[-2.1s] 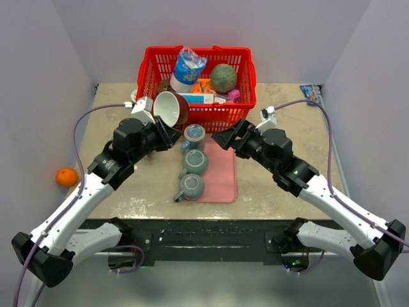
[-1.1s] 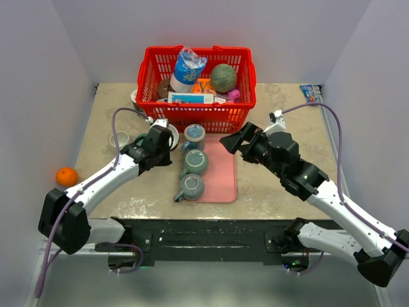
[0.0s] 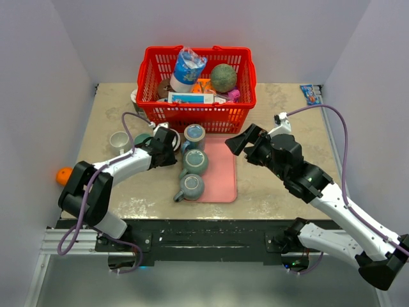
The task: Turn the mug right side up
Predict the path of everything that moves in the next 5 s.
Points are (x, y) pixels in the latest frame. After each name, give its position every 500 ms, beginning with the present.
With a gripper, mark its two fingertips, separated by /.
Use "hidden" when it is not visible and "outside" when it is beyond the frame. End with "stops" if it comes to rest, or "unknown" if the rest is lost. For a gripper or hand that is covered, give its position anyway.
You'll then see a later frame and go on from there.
grey-blue mug: (191, 187) (191, 187) (191, 187) (191, 187) (191, 187) (191, 187) (192, 187) (192, 187) (201, 187) (211, 173) (224, 152)
robot's left gripper: (169, 161)/(172, 160) (162, 159)/(179, 156) (169, 158)/(188, 161) (176, 185)/(195, 192) (177, 196)/(190, 202) (181, 195)/(189, 199) (184, 196)/(188, 198) (184, 196)/(188, 198) (193, 197)/(196, 199) (202, 184)/(206, 186) (215, 167)/(219, 168)
robot's right gripper: (227, 141)/(244, 148) (227, 141)/(245, 149) (223, 141)/(242, 149) (222, 141)/(241, 149) (223, 141)/(241, 149) (223, 142)/(242, 150) (223, 146)/(241, 154) (225, 151)/(243, 158) (231, 168)/(248, 170) (230, 177)/(241, 172) (231, 175)/(239, 168)

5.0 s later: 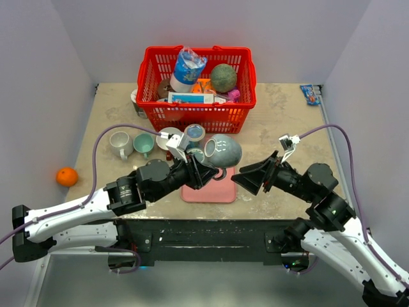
grey-blue mug: (224, 152) (230, 147) (231, 148) (233, 146) (233, 145) (242, 135) (249, 141) stops
robot's left gripper: (215, 167)/(218, 169) (221, 164)/(224, 166) (223, 165)/(225, 167) (227, 163)/(229, 165) (223, 158)/(229, 165) (201, 158)/(218, 166) (178, 167)/(200, 171) (176, 174)/(198, 178) (173, 175)/(195, 178) (168, 174)/(190, 176) (171, 169)/(193, 176)
robot's right gripper: (231, 176)/(239, 169) (225, 173)/(231, 165) (227, 173)/(228, 165) (229, 168)/(228, 165) (229, 167)/(229, 166) (236, 154)/(238, 155) (248, 156)/(252, 156) (248, 155)/(252, 155) (246, 155)/(249, 155) (239, 149)/(255, 149) (243, 138)/(264, 139)

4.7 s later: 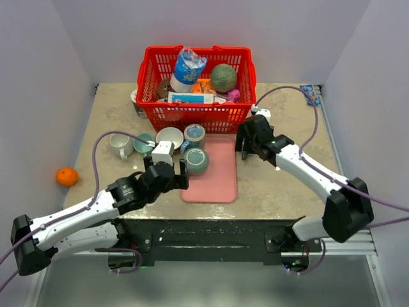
speckled green mug: (195, 162) (195, 162) (195, 162) (196, 162) (198, 163) (201, 164) (210, 155) (226, 142) (234, 136) (232, 133) (231, 133)
robot's left gripper: (165, 171)/(188, 174) (175, 170)/(195, 178) (180, 169)/(194, 176) (185, 169)/(193, 173) (187, 170)/(191, 173) (191, 172)/(195, 174) (199, 167)/(203, 168) (218, 158)/(221, 159) (228, 155)/(230, 156) (225, 151)/(226, 152) (228, 152)/(229, 153)
robot's right gripper: (239, 145)/(258, 146) (244, 140)/(265, 140) (247, 146)/(267, 145) (250, 147)/(271, 147) (251, 149)/(271, 149) (250, 155)/(269, 155) (236, 174)/(246, 171) (235, 170)/(238, 164) (226, 167)/(230, 162) (227, 161)/(229, 158) (227, 158)/(227, 157)

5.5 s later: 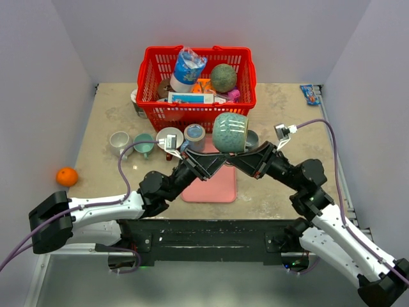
speckled green mug: (230, 134) (230, 138) (228, 143) (227, 147) (226, 149) (228, 152) (238, 148) (272, 133) (279, 143) (277, 149) (273, 148)
robot's left gripper: (228, 153)/(229, 154) (229, 156)/(230, 157) (228, 162)/(229, 164) (225, 164)/(229, 168) (220, 166)/(225, 170) (210, 156)/(216, 161) (196, 158)/(203, 162) (190, 163)/(199, 166) (184, 165)/(196, 168) stops
robot's right gripper: (227, 159)/(227, 158) (229, 161)/(229, 160) (228, 167)/(229, 166) (228, 170)/(229, 169) (228, 171)/(229, 170) (230, 171)/(232, 171) (237, 162)/(240, 163) (265, 146)/(269, 147) (273, 151)/(277, 153) (270, 158)/(274, 159) (264, 154)/(274, 158)

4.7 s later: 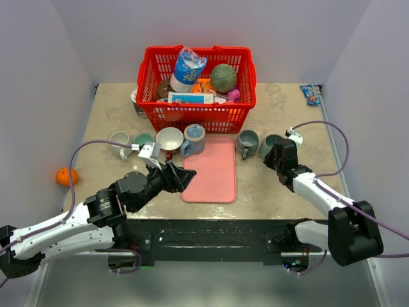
blue butterfly mug: (194, 139) (194, 139) (194, 139) (194, 139) (195, 140) (197, 141) (197, 142) (197, 148) (205, 146) (213, 140) (219, 132)
robot's left gripper: (184, 168)/(195, 171) (181, 169)/(194, 172) (183, 158)/(202, 161) (176, 149)/(194, 153) (182, 144)/(195, 149) (190, 147)/(198, 150) (191, 149)/(195, 151) (191, 154)/(195, 155) (198, 163)/(202, 163) (216, 155)/(217, 155) (219, 144)/(220, 144)
robot's right gripper: (267, 157)/(271, 158) (262, 150)/(279, 158) (269, 141)/(288, 152) (266, 146)/(286, 155) (264, 150)/(284, 159) (264, 151)/(284, 161) (264, 153)/(284, 162) (259, 154)/(278, 162) (241, 171)/(253, 171) (238, 169)/(244, 166) (223, 161)/(229, 155)

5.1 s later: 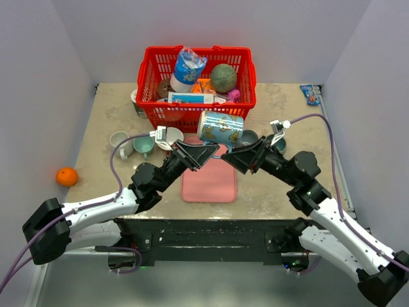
blue butterfly mug: (220, 130) (217, 128) (217, 128) (218, 132) (227, 132) (259, 127) (310, 120) hidden hidden hidden (300, 159)
robot's left gripper: (217, 144)/(218, 145) (215, 143)/(216, 144) (217, 143)/(218, 144) (218, 146)/(220, 148) (215, 150)/(224, 155) (195, 155)/(209, 159) (188, 164)/(203, 166) (180, 168)/(196, 170) (177, 168)/(193, 171) (172, 171)/(189, 172) (145, 168)/(164, 166)
robot's right gripper: (222, 155)/(226, 151) (219, 151)/(221, 149) (219, 146)/(219, 146) (223, 149)/(223, 149) (231, 146)/(233, 146) (261, 135)/(265, 136) (308, 132)/(313, 134) (304, 154)/(308, 156) (297, 157)/(301, 159) (291, 154)/(305, 164) (282, 135)/(302, 147)

